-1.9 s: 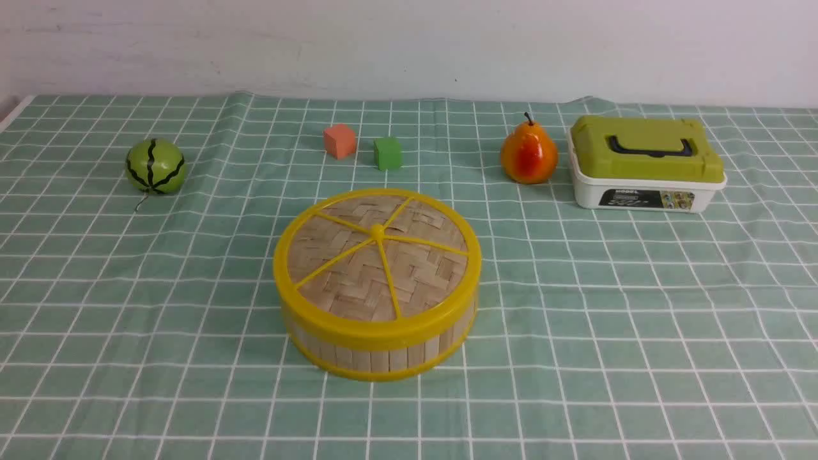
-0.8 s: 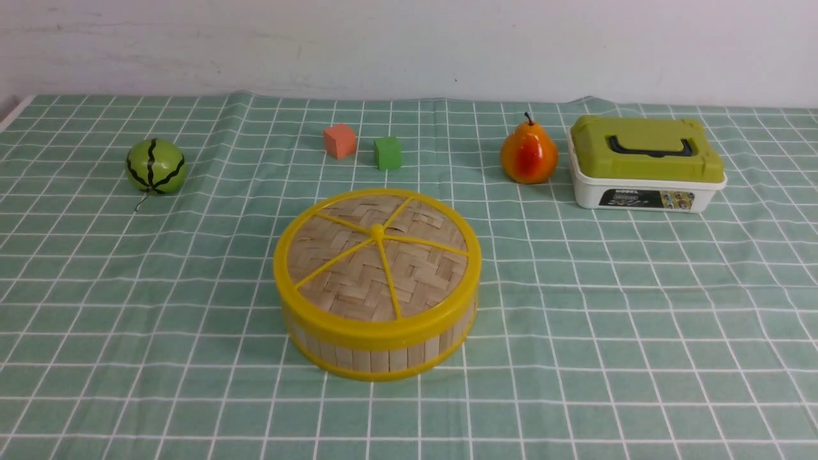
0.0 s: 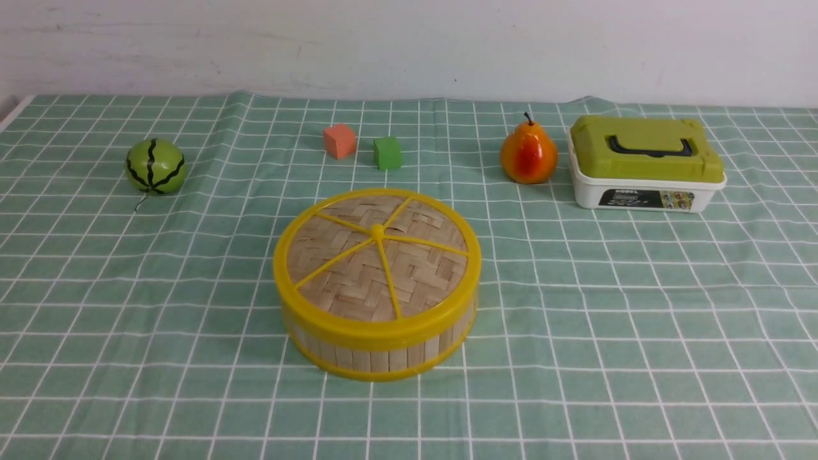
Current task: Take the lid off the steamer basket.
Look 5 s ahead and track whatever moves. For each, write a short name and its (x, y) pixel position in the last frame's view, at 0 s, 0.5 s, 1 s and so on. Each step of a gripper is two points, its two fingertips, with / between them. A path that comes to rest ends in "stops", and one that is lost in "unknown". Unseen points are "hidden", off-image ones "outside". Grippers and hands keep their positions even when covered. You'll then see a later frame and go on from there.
yellow-rimmed bamboo steamer lid: (377, 263) (377, 263) (377, 263) (377, 263) (377, 263) (377, 263) (377, 263) (377, 263) (377, 263) (376, 262) (342, 199)
robot's left gripper: (124, 449)/(122, 429) outside (107, 245)/(107, 245) (320, 206)/(320, 206) (419, 178)/(419, 178) (396, 186)/(399, 187) (388, 197)/(416, 201) (391, 198)/(418, 202) (394, 198)/(413, 201) (398, 198)/(410, 201) (383, 150)/(396, 152)

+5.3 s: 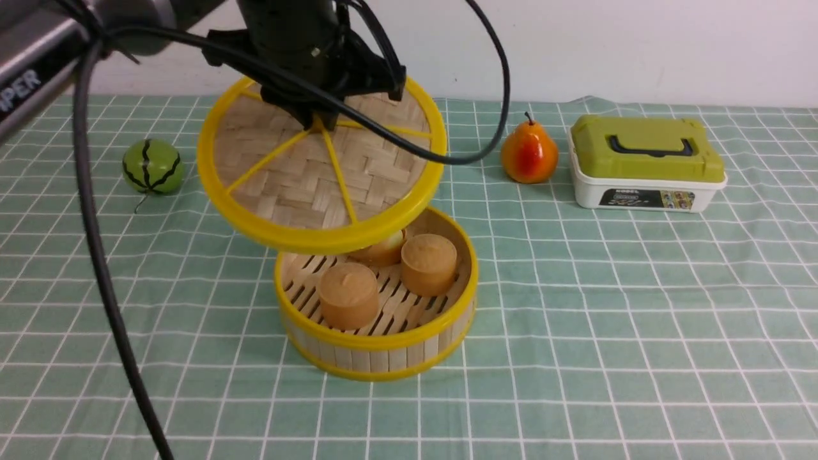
yellow-rimmed bamboo steamer lid: (322, 161) (120, 253) (136, 279) (152, 304) (165, 325) stops
robot's left gripper: (345, 73)/(360, 75) (146, 166)/(162, 165) (177, 245)/(191, 243) (182, 254)/(200, 252) (166, 200)/(188, 196) (115, 133)/(115, 133) (119, 403)/(119, 403) (36, 402)/(36, 402) outside (34, 379)/(34, 379) (69, 438)/(69, 438)

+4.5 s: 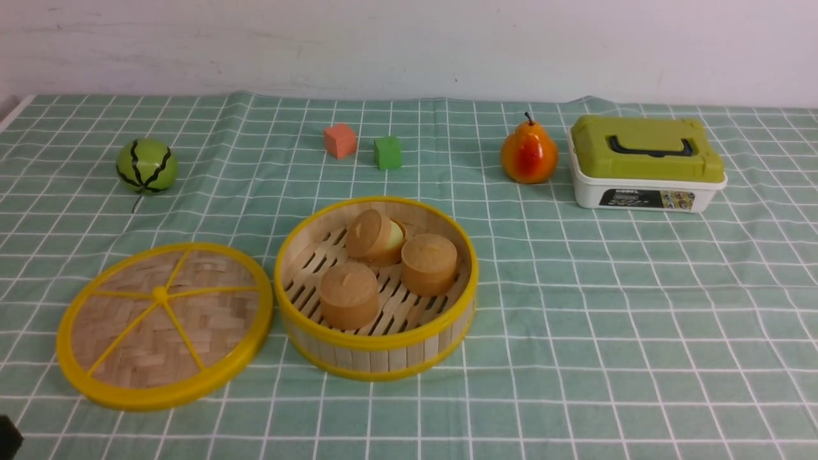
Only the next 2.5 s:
robot's left gripper: (40, 385)/(40, 385) (69, 440)/(70, 440) outside stops

